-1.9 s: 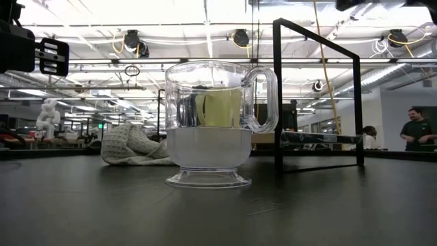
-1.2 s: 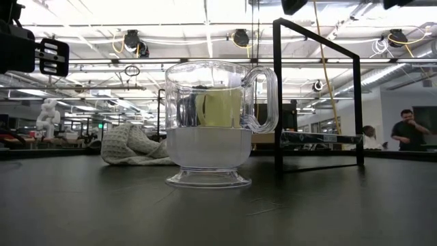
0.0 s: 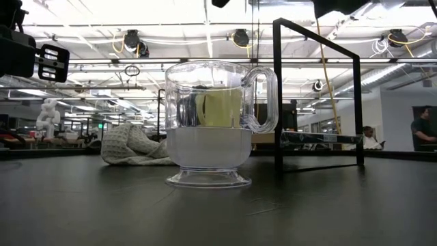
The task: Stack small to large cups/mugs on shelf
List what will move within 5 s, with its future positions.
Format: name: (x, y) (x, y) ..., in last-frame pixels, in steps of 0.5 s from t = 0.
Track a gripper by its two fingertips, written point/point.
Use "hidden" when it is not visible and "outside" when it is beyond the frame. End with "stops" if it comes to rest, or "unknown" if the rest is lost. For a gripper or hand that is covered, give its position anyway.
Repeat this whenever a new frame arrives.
left gripper: (63, 66)/(33, 61) (63, 67)/(33, 61) (63, 67)/(33, 61) (63, 68)/(33, 62) (63, 69)/(33, 62) (63, 69)/(33, 62) (63, 69)/(33, 62) (63, 69)/(33, 62) (63, 72)/(34, 65) (64, 75)/(34, 69) (65, 79)/(35, 73)
right gripper: (218, 6)/(319, 16) (211, 12)/(311, 5) (215, 13)/(236, 0) (219, 34)/(231, 14) (214, 42)/(198, 37) (194, 55)/(198, 48) (184, 57)/(188, 53) (193, 84)/(213, 77) (190, 88)/(215, 82) (185, 88)/(210, 83) (179, 88)/(206, 83)

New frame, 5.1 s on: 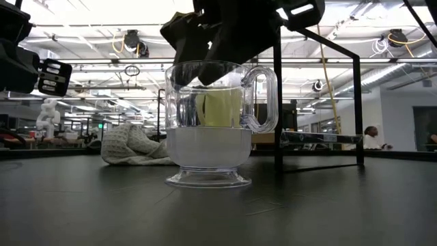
clear plastic footed mug: (214, 124) (214, 124) (224, 122) (210, 99) (196, 75) (181, 65) (190, 47) (201, 56) (209, 63) (222, 63) (232, 65)
right gripper: (178, 87)/(206, 83) (175, 109)/(194, 107) (182, 107)/(186, 109) (180, 86)/(184, 89) (177, 66)/(183, 68) (175, 49)/(193, 57) (192, 44)/(202, 48) (206, 53)/(213, 56) (215, 60)/(222, 62) (227, 59)/(234, 61) (237, 60)/(244, 61)

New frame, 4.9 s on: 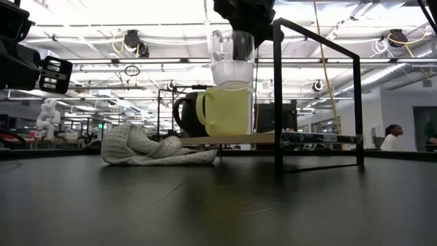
clear plastic footed mug: (232, 64) (234, 66) (243, 71) (258, 89) (260, 102) (261, 109) (260, 109) (272, 105) stops
right gripper: (237, 59)/(244, 61) (239, 62)/(245, 63) (249, 68)/(255, 69) (262, 85)/(267, 86) (263, 96)/(268, 96) (264, 105)/(269, 106) (261, 107)/(266, 107) (264, 107)/(280, 107) (262, 96)/(277, 97) (261, 85)/(275, 87) (259, 74)/(272, 77)

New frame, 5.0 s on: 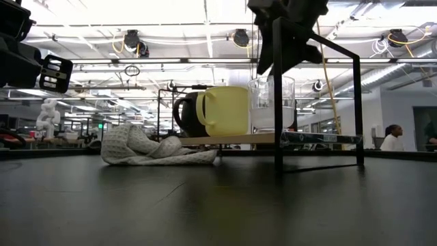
wooden shelf with black metal frame: (268, 115) (268, 115) (268, 115) (268, 115) (267, 115) (265, 116) (258, 118) stops
left gripper: (66, 75)/(37, 70) (71, 69)/(47, 66) (78, 64)/(60, 62) (87, 59)/(77, 58) (97, 58)/(92, 57) (105, 66)/(101, 65) (110, 82)/(107, 81) (109, 84)/(106, 82) (106, 76)/(103, 74) (107, 57)/(103, 56) (101, 32)/(97, 30)
right gripper: (259, 74)/(272, 77) (278, 32)/(307, 33) (298, 21)/(327, 22) (321, 30)/(338, 33) (339, 39)/(345, 43) (334, 45)/(338, 49) (328, 50)/(330, 54) (339, 36)/(343, 39) (351, 18)/(356, 20) (374, 5)/(392, 7) (376, 5)/(404, 1)

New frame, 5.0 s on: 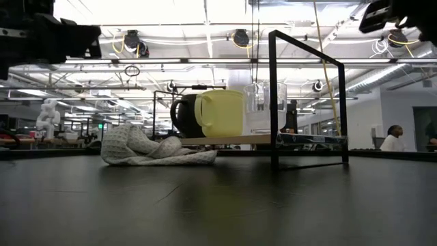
left gripper: (101, 32)/(97, 30) (100, 31)/(96, 29) (108, 40)/(104, 39) (111, 33)/(108, 31) (105, 24)/(101, 22) (103, 33)/(99, 31) (103, 48)/(100, 47) (102, 61)/(98, 59) stops
right gripper: (376, 5)/(404, 1) (381, 11)/(411, 6) (380, 31)/(409, 26) (381, 27)/(411, 21) (384, 22)/(414, 17) (383, 28)/(413, 23) (380, 39)/(410, 34) (378, 47)/(408, 42) (378, 52)/(408, 46) (377, 54)/(407, 49) (377, 51)/(407, 44)

